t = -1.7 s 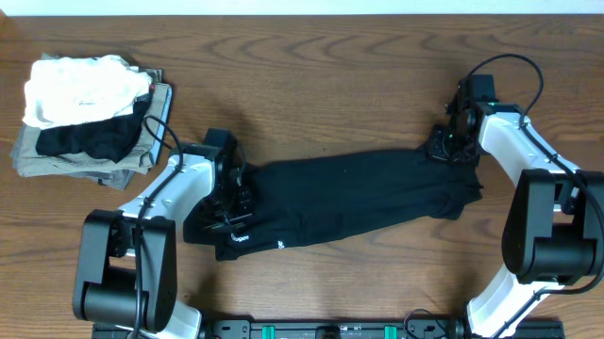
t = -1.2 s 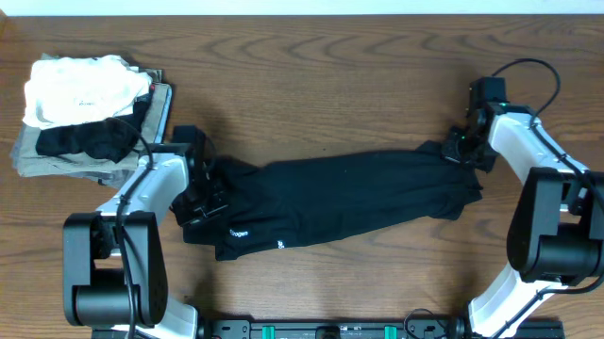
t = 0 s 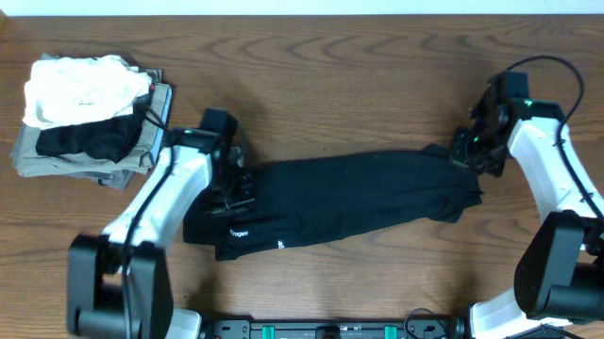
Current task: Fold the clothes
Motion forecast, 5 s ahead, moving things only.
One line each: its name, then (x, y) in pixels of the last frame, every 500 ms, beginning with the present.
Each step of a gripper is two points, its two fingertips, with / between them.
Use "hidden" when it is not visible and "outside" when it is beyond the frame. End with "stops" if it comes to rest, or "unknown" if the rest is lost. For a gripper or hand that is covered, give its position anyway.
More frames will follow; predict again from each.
black garment with white logo: (333, 201) (333, 201) (335, 190) (340, 176) (348, 171) (349, 170) (349, 170) (349, 170) (349, 170) (348, 170) (366, 172)
robot's left gripper: (246, 211)/(248, 210) (250, 215)/(251, 215) (247, 198)/(249, 198) (249, 172)/(251, 172) (243, 146)/(244, 146) (235, 162)/(259, 158) stops
robot's right gripper: (452, 167)/(452, 167) (443, 175)/(443, 175) (454, 180)/(454, 180) (469, 180)/(469, 180) (482, 176)/(482, 176) (483, 168)/(509, 186) (499, 165)/(534, 186) (489, 170)/(521, 190) (481, 165)/(507, 185) (472, 181)/(481, 193) (487, 192)/(487, 192)

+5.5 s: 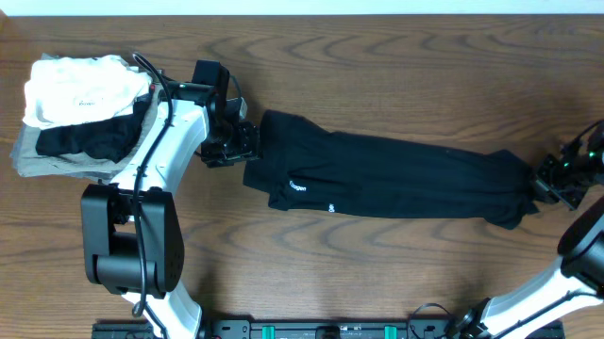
black garment with white logo: (388, 173) (381, 173) (375, 172) (372, 172) (368, 172) (364, 172) (362, 171) stops
robot's right gripper: (530, 195)/(530, 195) (501, 169)/(501, 169) (468, 171)/(468, 171) (443, 181)/(443, 181) (422, 170)/(423, 171) (411, 160)/(416, 161) (394, 155)/(406, 160) (449, 145)/(474, 154) (465, 176)/(487, 185) (469, 172)/(483, 178) (471, 174)/(471, 174)

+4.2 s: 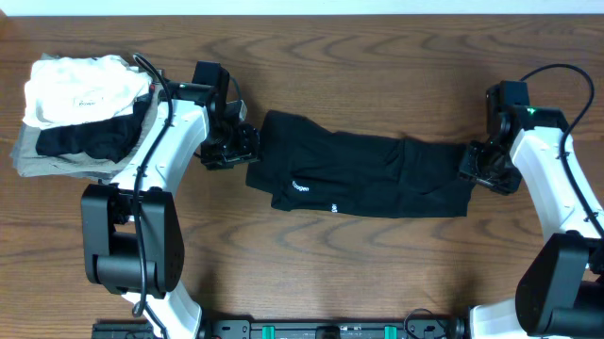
robot's right gripper: (468, 176)/(490, 185) (468, 174)/(479, 179) (469, 170)/(469, 170) (444, 162)/(444, 162) (418, 153)/(418, 153) (411, 161)/(411, 161) (396, 148)/(416, 156) (430, 166)/(437, 168) (426, 190)/(426, 190) (409, 188)/(409, 188) (462, 144)/(463, 144)

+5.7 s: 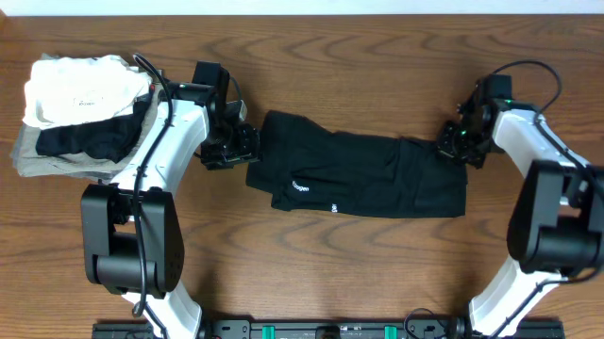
black garment with white logo: (357, 171) (354, 170) (353, 169) (353, 169) (353, 169) (362, 169) (393, 173) (391, 173) (382, 172) (374, 172) (370, 173)
robot's right gripper: (438, 155)/(438, 155) (420, 142)/(420, 142) (443, 146)/(471, 157) (441, 163)/(467, 173) (435, 170)/(446, 174) (450, 176)/(450, 176) (498, 174)/(498, 174) (475, 166)/(475, 166) (451, 163)/(451, 163) (422, 164)/(422, 164) (405, 167)/(405, 167)

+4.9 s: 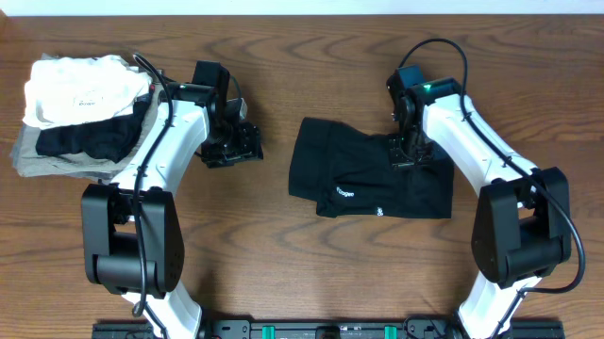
robot's right gripper: (410, 165)/(410, 165) (386, 182)/(394, 181) (388, 163)/(405, 162) (405, 183)/(405, 183) (379, 205)/(379, 205) (409, 142)/(409, 142) (397, 147)/(397, 147) (400, 137)/(400, 137) (416, 132)/(417, 132) (388, 186)/(388, 186) (382, 203)/(382, 203)

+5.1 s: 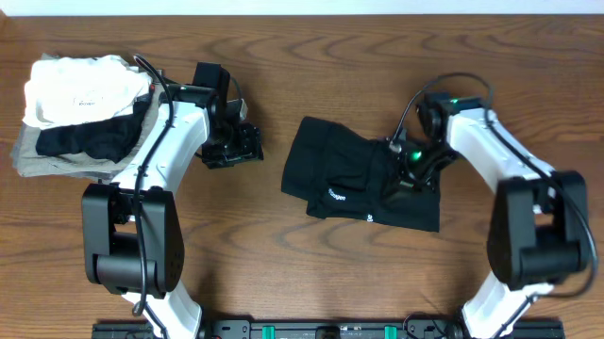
black garment with white logo: (363, 175) (363, 175) (363, 175) (363, 175) (367, 177) (369, 178) (366, 177) (366, 177) (373, 179) (358, 176) (344, 173)
robot's left gripper: (236, 161)/(263, 157) (242, 152)/(268, 149) (260, 157)/(293, 153) (276, 161)/(305, 155) (304, 171)/(333, 171) (312, 174)/(343, 174) (291, 165)/(324, 158) (294, 163)/(327, 156) (316, 173)/(346, 168) (330, 182)/(337, 181) (304, 174)/(305, 174)
robot's right gripper: (383, 196)/(383, 196) (421, 163)/(435, 168) (432, 162)/(446, 167) (432, 162)/(446, 167) (433, 163)/(446, 168) stops

